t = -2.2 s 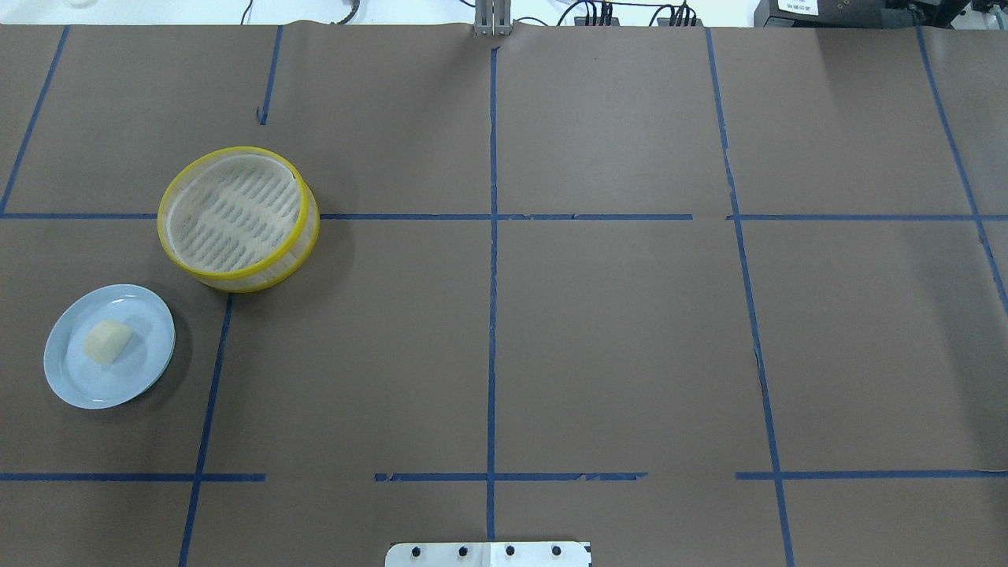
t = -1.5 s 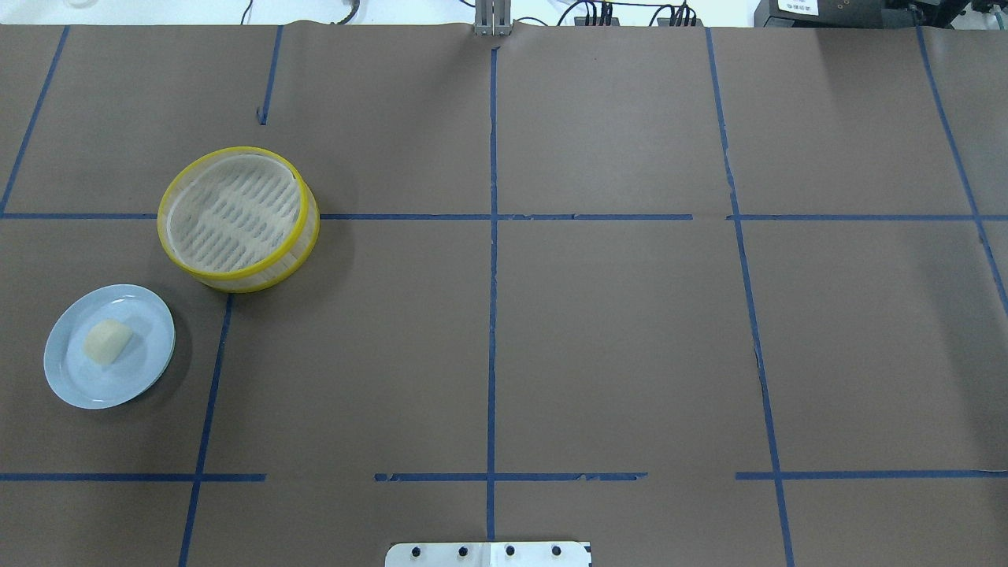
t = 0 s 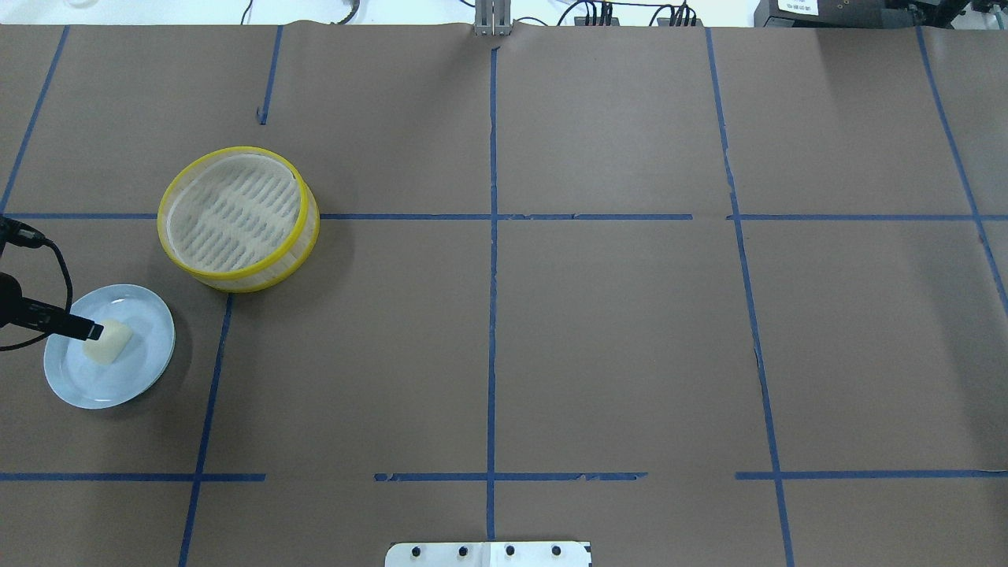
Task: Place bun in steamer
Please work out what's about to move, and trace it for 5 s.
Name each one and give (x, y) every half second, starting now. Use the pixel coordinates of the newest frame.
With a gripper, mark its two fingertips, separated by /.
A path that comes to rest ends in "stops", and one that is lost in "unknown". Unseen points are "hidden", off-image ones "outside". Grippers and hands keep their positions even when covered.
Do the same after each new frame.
white bun: (107, 342) (107, 342) (107, 342) (107, 342) (107, 342) (119, 306) (133, 267) (166, 230) (208, 208) (224, 212) (228, 221)
robot's left gripper: (41, 315)/(93, 331) (70, 335)/(120, 353) (82, 337)/(128, 354) (92, 336)/(131, 351) (98, 339)/(128, 350) (111, 338)/(124, 344) (115, 281)/(127, 284) (163, 227)/(177, 229) (208, 206)/(224, 206) (223, 216)/(239, 216) (224, 224)/(242, 223)

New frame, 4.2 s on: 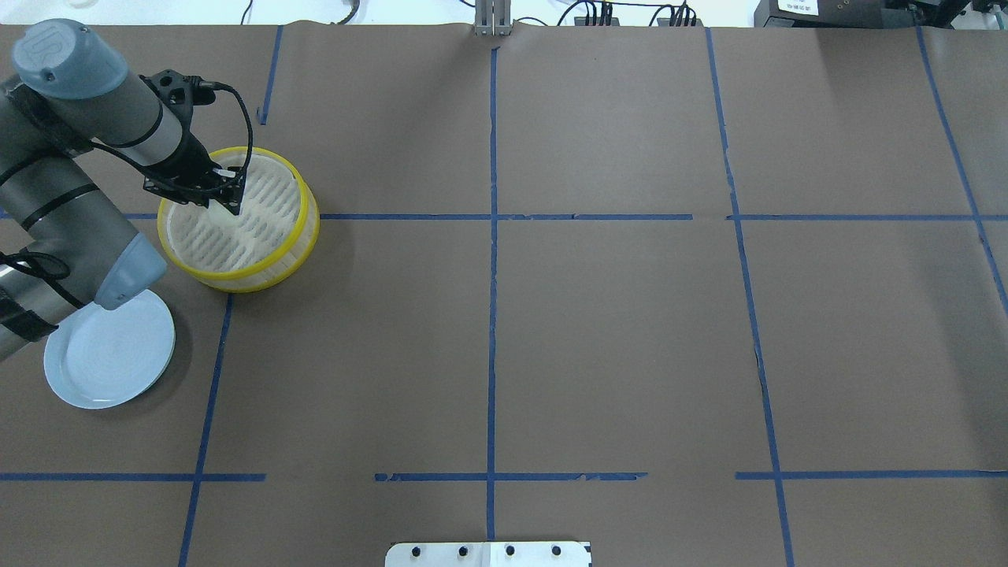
white bun: (222, 208) (226, 216) (230, 225) stops
robot's left gripper: (218, 210)/(234, 210) (224, 219)/(240, 219) (224, 227)/(242, 227) (225, 233)/(245, 233) (224, 235)/(249, 235) (205, 222)/(255, 222) (111, 164)/(172, 167) outside outside outside outside

